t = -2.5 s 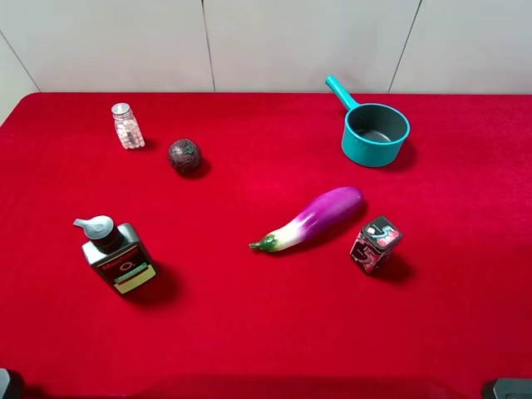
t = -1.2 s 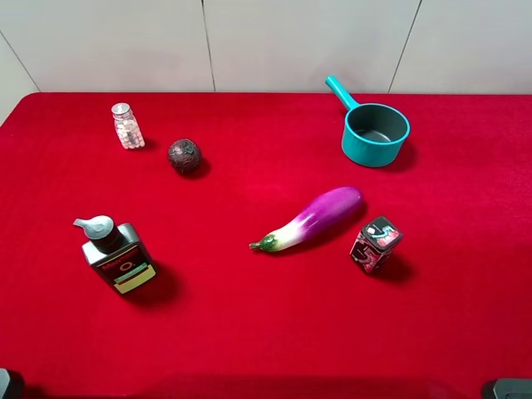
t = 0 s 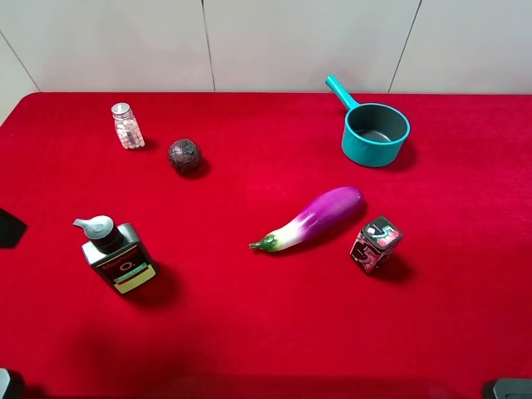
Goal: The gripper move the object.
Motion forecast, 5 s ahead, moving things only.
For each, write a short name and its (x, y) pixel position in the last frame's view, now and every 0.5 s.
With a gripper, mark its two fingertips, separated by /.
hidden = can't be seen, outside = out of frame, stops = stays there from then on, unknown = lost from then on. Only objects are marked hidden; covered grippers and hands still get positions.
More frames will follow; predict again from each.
black pump bottle: (119, 256) (119, 256) (119, 256) (119, 256) (119, 256) (119, 256) (119, 256) (117, 254) (117, 254) (127, 230) (150, 192)
black robot gripper: (20, 236)/(2, 187) (45, 247)/(29, 197) (69, 258)/(56, 207) (85, 267)/(78, 215) (96, 275)/(98, 222) (110, 282)/(117, 229) (116, 286)/(130, 233) (114, 274)/(122, 243) (114, 273)/(121, 244) (125, 242)/(132, 215) (151, 203)/(153, 179)

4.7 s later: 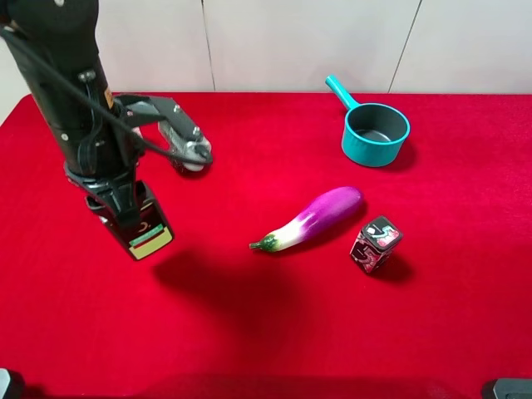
black pump bottle: (131, 219) (166, 171) (200, 123) (234, 75) (259, 91) (279, 105) (290, 111) (298, 116) (298, 117) (304, 119) (308, 121)
black robot gripper: (130, 229)/(137, 202) (167, 183)/(166, 162) (204, 137)/(195, 122) (240, 92)/(224, 81) (266, 105)/(250, 95) (286, 118)/(270, 108) (297, 124)/(281, 114) (304, 128)/(288, 118) (305, 128)/(288, 118) (317, 126)/(280, 114) (324, 122)/(273, 108)

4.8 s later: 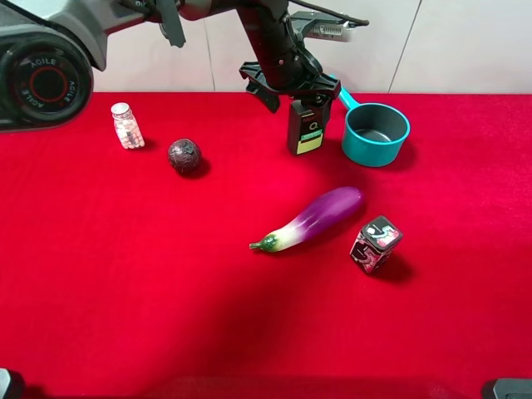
black robot gripper: (325, 124)/(274, 111) (323, 117)/(271, 102) (324, 96)/(271, 82) (320, 68)/(261, 48) (317, 40)/(252, 14) (283, 43)/(214, 11) (213, 61)/(141, 23) outside outside outside outside

